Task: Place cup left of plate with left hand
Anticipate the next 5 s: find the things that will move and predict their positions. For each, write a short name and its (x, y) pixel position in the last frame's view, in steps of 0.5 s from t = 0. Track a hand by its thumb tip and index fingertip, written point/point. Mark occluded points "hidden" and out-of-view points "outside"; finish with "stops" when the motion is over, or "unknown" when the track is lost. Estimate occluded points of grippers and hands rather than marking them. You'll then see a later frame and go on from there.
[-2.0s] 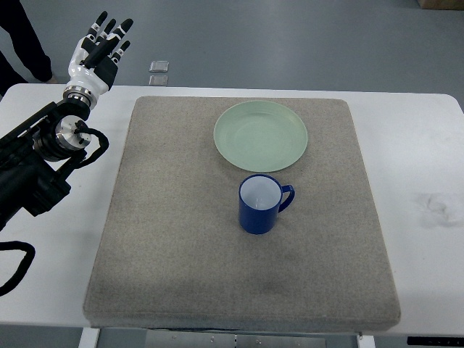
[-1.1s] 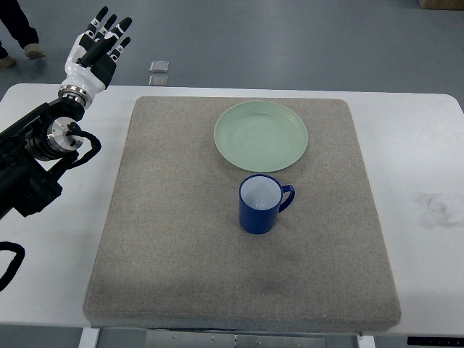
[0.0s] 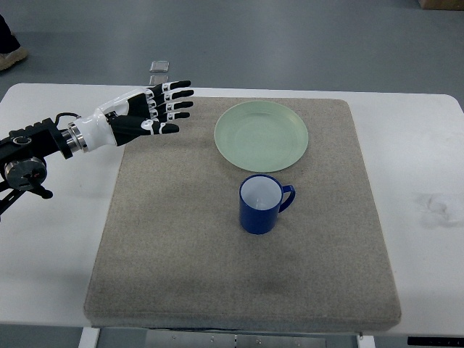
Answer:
blue mug with white interior: (263, 203) (263, 203) (263, 203) (263, 203) (263, 203) (264, 204) (266, 206) (267, 206) (267, 207) (265, 200) (261, 181)
black and white robot hand: (178, 129)/(189, 83) (191, 159)/(209, 111) (204, 185)/(230, 134) (217, 207)/(247, 155) (229, 219)/(259, 166) (237, 225)/(267, 173) (244, 224)/(273, 174) (251, 223)/(278, 173) (257, 221)/(282, 175) (258, 212)/(282, 172) (256, 191)/(276, 153)

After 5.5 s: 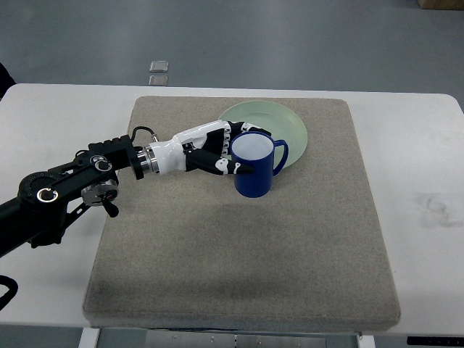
blue mug with white interior: (256, 163) (208, 130) (178, 108) (173, 112) (181, 118) stops
black and white robot hand: (253, 170)/(270, 134) (209, 135)/(218, 99) (183, 111)/(183, 77) (180, 114)/(175, 82) (190, 119)/(183, 89) (190, 120)/(181, 88) (191, 117)/(173, 72) (166, 63)/(140, 22) (150, 20)/(120, 0) (148, 8)/(119, 1) (153, 10)/(124, 1)

